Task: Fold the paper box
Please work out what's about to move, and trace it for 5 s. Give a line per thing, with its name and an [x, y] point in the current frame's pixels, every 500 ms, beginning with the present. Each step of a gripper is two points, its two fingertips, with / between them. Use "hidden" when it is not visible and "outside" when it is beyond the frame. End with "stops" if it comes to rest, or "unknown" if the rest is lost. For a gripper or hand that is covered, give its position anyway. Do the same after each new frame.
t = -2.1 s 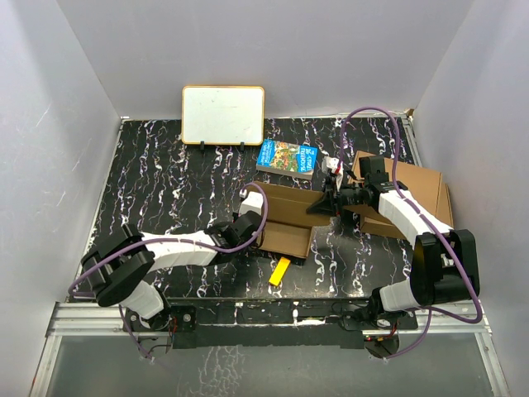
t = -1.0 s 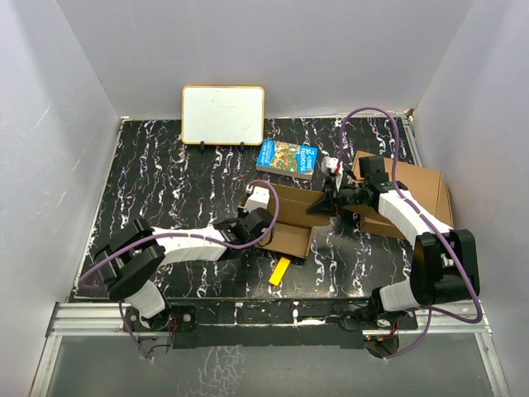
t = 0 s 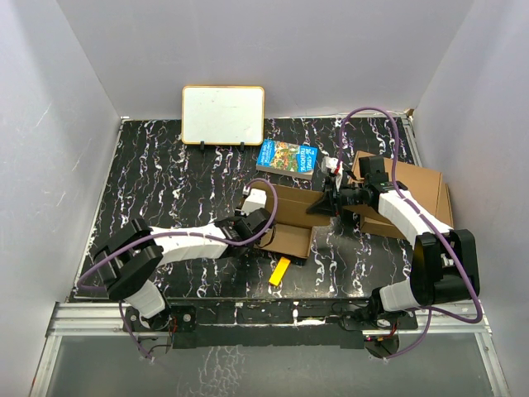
yellow block: [279, 271] [279, 271] [279, 271] [279, 271] [279, 271] [279, 271] [279, 271] [282, 255] [285, 239] hidden [281, 245]
robot's left gripper: [243, 227]/[252, 228] [247, 227]/[251, 228] [241, 222]/[259, 225] [249, 241]/[270, 247] [275, 257]/[299, 270] [265, 265]/[284, 276] [275, 270]/[283, 275] [276, 254]/[283, 258] [276, 227]/[281, 235] [282, 231]/[284, 239] [281, 221]/[287, 239]

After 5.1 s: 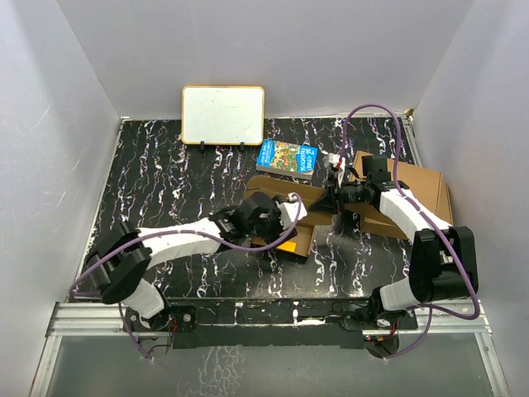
robot's left gripper: [280, 216]/[288, 236] [230, 192]/[248, 199] [232, 198]/[247, 204] [245, 193]/[254, 199] [253, 195]/[255, 196] [253, 197]/[253, 198] [243, 200]/[244, 201] stops
robot's right gripper: [309, 207]/[309, 206] [308, 207]/[309, 206] [308, 207]/[309, 206] [308, 207]/[309, 206] [308, 207]/[309, 206] [308, 210]/[309, 204] [319, 202]/[324, 189] [318, 203]/[321, 194] [313, 204]/[315, 200] stops

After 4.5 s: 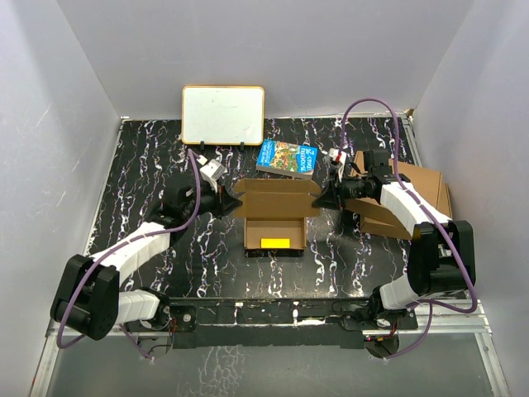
brown cardboard box with lid: [276, 216] [276, 216] [277, 216] [274, 202] [272, 192] [274, 193] [275, 196] [274, 200] [275, 206] [275, 210] [275, 213]
yellow block: [275, 243] [276, 243] [277, 242] [275, 227] [275, 215] [276, 214] [276, 215] [275, 218] stops
robot's left gripper: [242, 201]/[243, 202] [242, 198]/[244, 200] [242, 202]/[243, 202] [239, 190]/[240, 190] [241, 184]/[243, 184] [246, 184]/[247, 184] [246, 189]/[247, 189] [246, 193]/[248, 193] [246, 200]/[248, 200] [247, 204]/[248, 203] [247, 208]/[248, 207]
robot's right gripper: [312, 203]/[312, 202] [312, 202]/[313, 201] [312, 203]/[312, 202] [301, 188]/[302, 187] [299, 176]/[300, 176] [300, 179]/[302, 178] [300, 183]/[302, 182] [300, 189]/[302, 189] [299, 196]/[301, 195] [300, 201]/[303, 200] [300, 206]/[302, 205]

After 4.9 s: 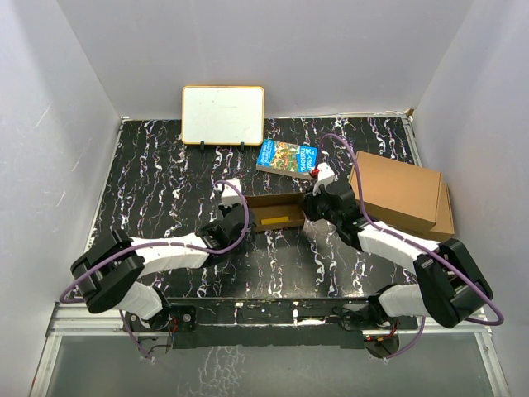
brown cardboard box with lid: [275, 212] [276, 215] [276, 218] [276, 221] stops
robot's left gripper: [247, 207]/[248, 207] [246, 211]/[249, 211] [242, 214]/[252, 214] [244, 213]/[260, 219] [256, 199]/[267, 201] [267, 210]/[276, 212] [266, 210]/[275, 211] [266, 216]/[275, 217] [267, 217]/[275, 218] [252, 211]/[262, 212] [238, 251]/[240, 250]
robot's right gripper: [300, 204]/[302, 204] [301, 209]/[303, 208] [302, 208]/[303, 208] [301, 209]/[303, 208] [301, 211]/[303, 209] [299, 218]/[310, 209] [313, 223]/[323, 206] [306, 216]/[310, 199] [292, 215]/[293, 212] stops

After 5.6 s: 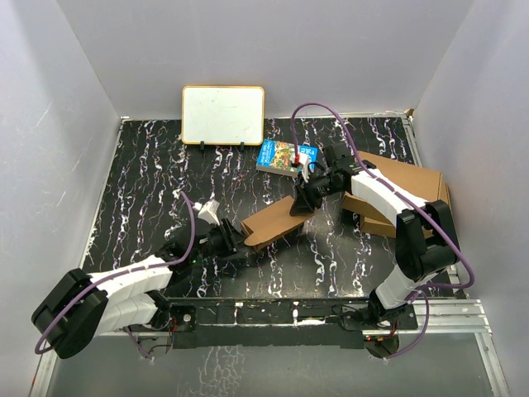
robot's left gripper: [247, 243]/[252, 241] [247, 242]/[253, 240] [247, 242]/[254, 239] [236, 245]/[243, 243] [242, 227]/[250, 226] [256, 233]/[264, 232] [246, 223]/[260, 222] [235, 236]/[254, 230] [237, 242]/[253, 230] [238, 241]/[252, 228] [241, 236]/[253, 223]
robot's right gripper: [289, 213]/[291, 209] [288, 214]/[290, 210] [288, 215]/[289, 211] [289, 216]/[291, 212] [291, 223]/[293, 219] [290, 223]/[292, 219] [300, 215]/[304, 209] [299, 216]/[302, 213] stops

